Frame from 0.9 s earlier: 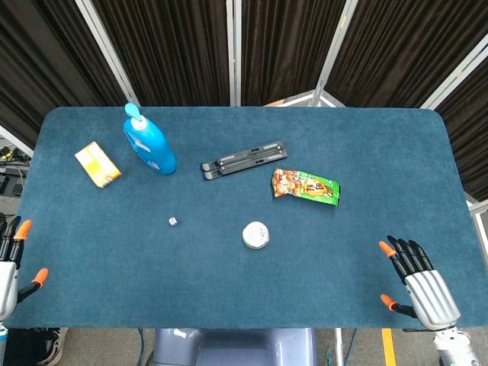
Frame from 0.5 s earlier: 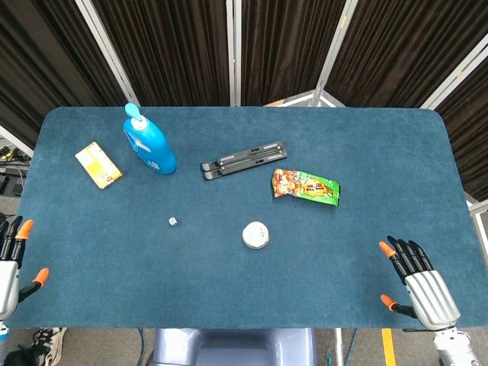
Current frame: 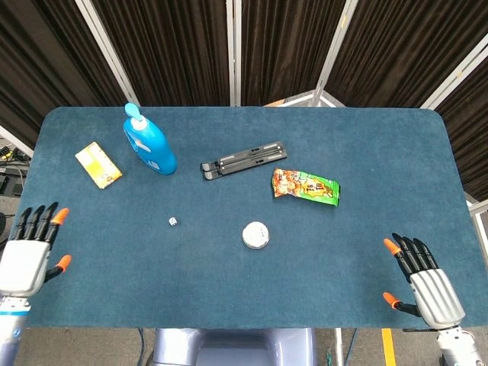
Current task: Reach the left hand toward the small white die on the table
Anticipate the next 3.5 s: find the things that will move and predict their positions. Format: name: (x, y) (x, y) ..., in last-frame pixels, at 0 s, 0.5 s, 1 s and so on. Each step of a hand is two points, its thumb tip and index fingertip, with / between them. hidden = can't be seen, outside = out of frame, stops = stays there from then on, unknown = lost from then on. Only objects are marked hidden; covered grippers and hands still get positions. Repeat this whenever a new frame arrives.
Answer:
small white die: (173, 221) (173, 221) (173, 221) hidden hidden hidden (208, 223) (223, 234)
left robot hand: (69, 257)/(66, 210) (119, 234)/(130, 206) (163, 221)/(173, 208) (178, 218)/(188, 209) (179, 219)/(189, 211) (180, 217)/(190, 208) (182, 224)/(202, 201) (156, 226)/(175, 196)
right robot hand: (385, 294)/(386, 240) (388, 292)/(390, 238) (393, 288)/(397, 234) stops

